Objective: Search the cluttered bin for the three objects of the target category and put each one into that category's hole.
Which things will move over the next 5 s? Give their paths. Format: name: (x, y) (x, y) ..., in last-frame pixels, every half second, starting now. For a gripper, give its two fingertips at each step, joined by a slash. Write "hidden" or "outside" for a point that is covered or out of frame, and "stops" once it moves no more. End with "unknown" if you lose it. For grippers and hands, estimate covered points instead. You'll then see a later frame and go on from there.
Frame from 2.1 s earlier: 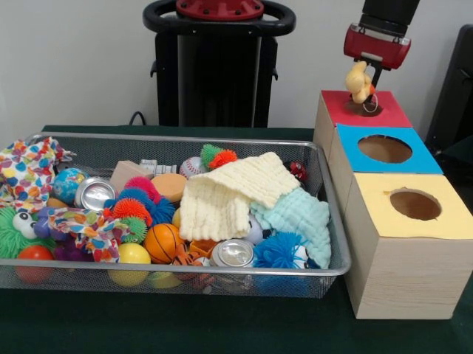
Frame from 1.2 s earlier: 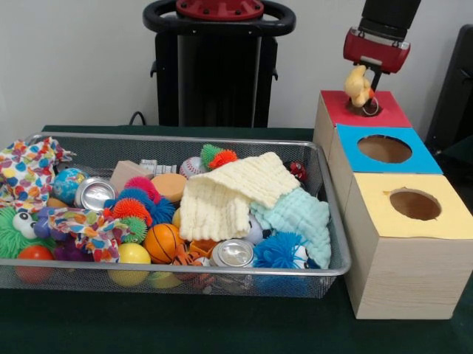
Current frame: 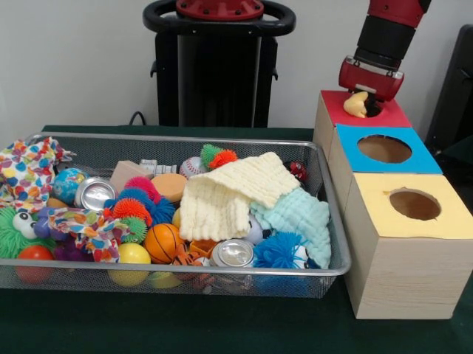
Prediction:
gripper: (352, 130)/(346, 128) (357, 134)/(341, 129) (357, 134)/(342, 129) (357, 134)/(342, 129) (360, 136)/(343, 132) (363, 131)/(345, 127) (365, 123)/(347, 120) (359, 119)/(359, 119) (360, 119)/(359, 119) (367, 120)/(348, 117) (367, 120)/(348, 117)

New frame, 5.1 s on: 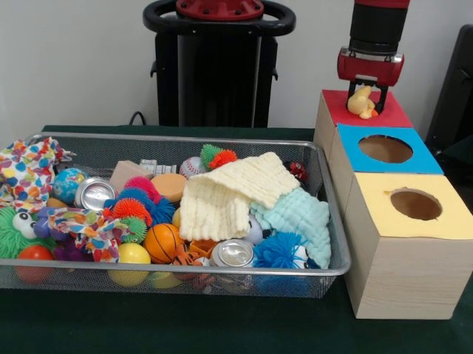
yellow plush bear keychain: (361, 103) (361, 103) (361, 103) (361, 103) (364, 103) (364, 100) (364, 99) (368, 98) (373, 94) (375, 91) hidden
gripper: (367, 120)/(348, 117) (367, 120)/(348, 117) (367, 120)/(348, 117) (367, 120)/(348, 117) (368, 116)/(349, 112) (367, 107)/(347, 104) (368, 106)/(348, 103) (363, 101)/(357, 100) (369, 89)/(369, 89) (367, 89)/(363, 88) (376, 90)/(352, 86)

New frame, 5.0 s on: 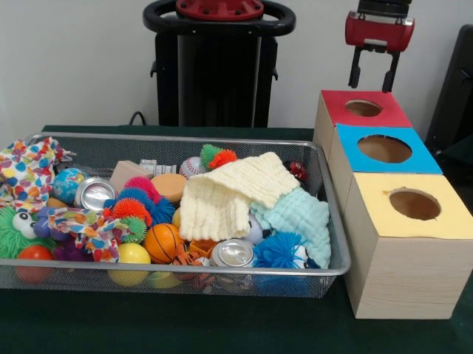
gripper: (376, 90)/(352, 86) (378, 91)/(353, 87) (373, 83)/(348, 78) (289, 71)/(264, 66) (215, 93)/(188, 88) (233, 122)/(206, 121) (253, 145)/(227, 145) (273, 151)/(246, 153) (271, 139)/(242, 142) (259, 176)/(228, 179) (263, 248)/(228, 250)

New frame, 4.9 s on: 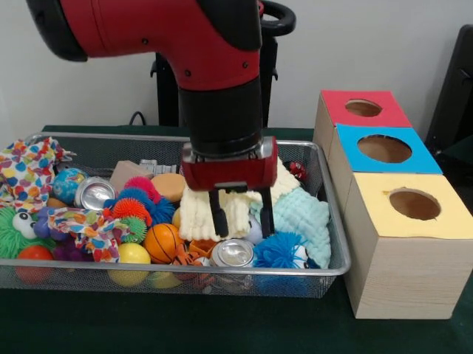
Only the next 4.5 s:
gripper: (261, 241)/(226, 243) (262, 277)/(226, 278) (211, 246)/(175, 246) (169, 223)/(135, 222) (195, 250)/(162, 250) (230, 260)/(198, 261) (234, 263)/(203, 265) (233, 262)/(202, 264) (232, 261)/(201, 263) (217, 253)/(185, 255)

